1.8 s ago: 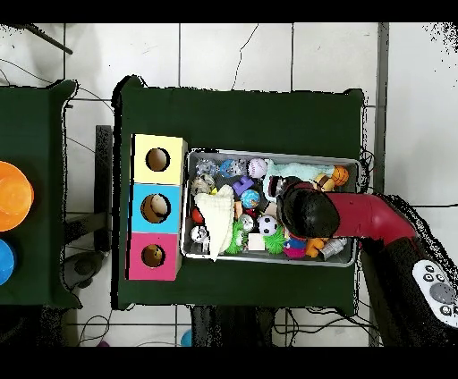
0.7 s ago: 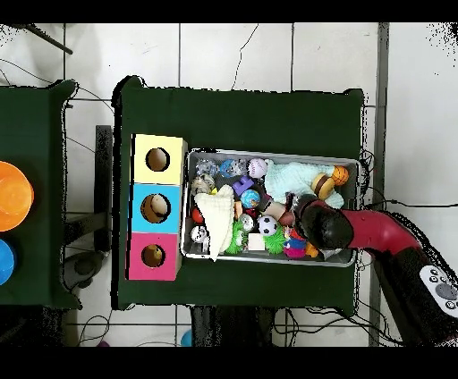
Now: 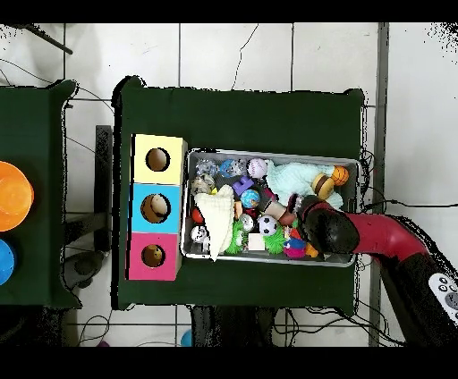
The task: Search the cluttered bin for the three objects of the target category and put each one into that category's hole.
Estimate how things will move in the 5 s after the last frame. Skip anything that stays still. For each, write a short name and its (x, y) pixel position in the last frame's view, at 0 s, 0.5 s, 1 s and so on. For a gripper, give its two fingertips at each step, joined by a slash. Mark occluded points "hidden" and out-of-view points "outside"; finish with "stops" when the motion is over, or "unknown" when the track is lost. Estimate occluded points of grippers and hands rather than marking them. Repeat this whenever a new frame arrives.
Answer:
gripper: (299, 195)/(299, 195) (293, 198)/(293, 198) (258, 198)/(258, 198) (229, 214)/(235, 214) (258, 211)/(273, 213) (288, 196)/(302, 199) (279, 185)/(293, 188) (271, 183)/(284, 186) (287, 175)/(299, 178) (298, 169)/(310, 172) (295, 169)/(307, 172)

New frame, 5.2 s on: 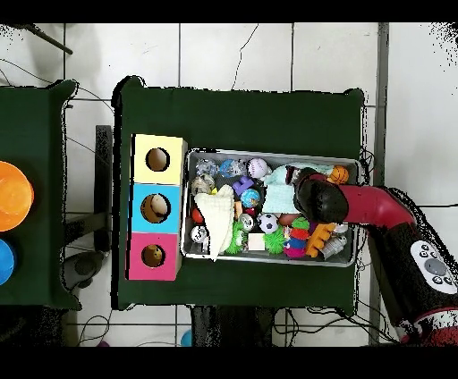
gripper: (293, 168)/(306, 171) (300, 171)/(300, 171) (297, 178)/(297, 178) (298, 180)/(298, 180) (277, 171)/(293, 174) (273, 170)/(289, 172) (271, 183)/(285, 185) (278, 197)/(292, 198) (282, 202)/(295, 203) (285, 196)/(298, 197) (291, 195)/(291, 195)

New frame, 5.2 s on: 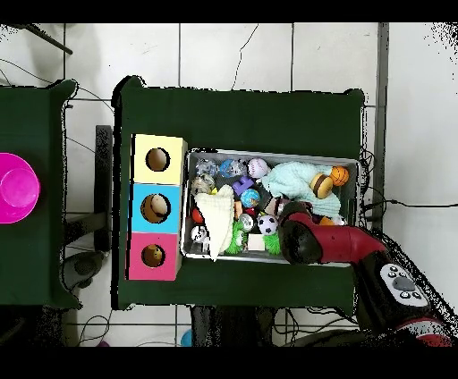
gripper: (290, 196)/(290, 196) (295, 198)/(295, 198) (298, 203)/(298, 203) (282, 188)/(282, 188) (257, 180)/(273, 184) (282, 179)/(298, 183) (291, 180)/(305, 185) (273, 180)/(287, 185) (259, 182)/(273, 186) (260, 172)/(273, 176) (262, 173)/(276, 176)

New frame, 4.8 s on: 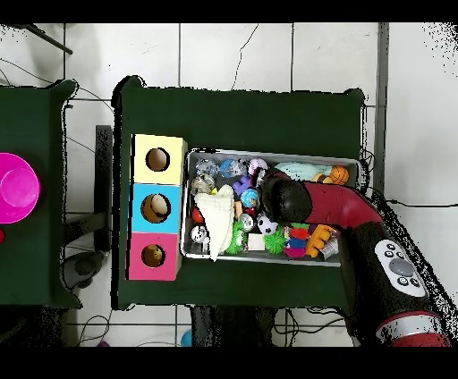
light blue cloth: (298, 189) (298, 189) (298, 189) (298, 189) (299, 189) (299, 189) (300, 190) (301, 190) (300, 191) (294, 194) (279, 198)
gripper: (262, 171)/(275, 175) (263, 174)/(277, 176) (268, 176)/(282, 178) (280, 181)/(294, 184) (280, 186)/(293, 188) (277, 190)/(290, 192) (279, 191)/(291, 192) (287, 194)/(287, 194) (287, 196)/(287, 196) (280, 201)/(280, 201) (263, 204)/(263, 204)

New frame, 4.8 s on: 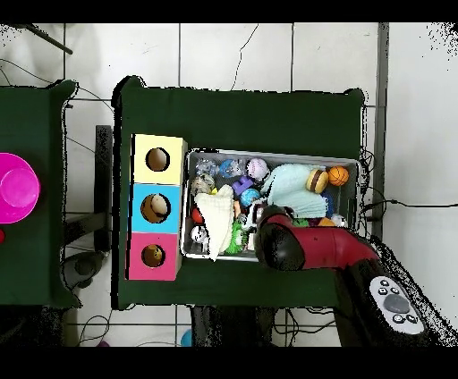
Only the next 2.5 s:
light blue cloth: (289, 195) (270, 200) (256, 207) stops
cream cloth: (216, 218) (214, 218) (207, 222) stops
gripper: (270, 203)/(270, 203) (245, 212)/(245, 212) (233, 223)/(233, 223) (234, 232)/(234, 232) (235, 233)/(235, 233) (240, 231)/(240, 231)

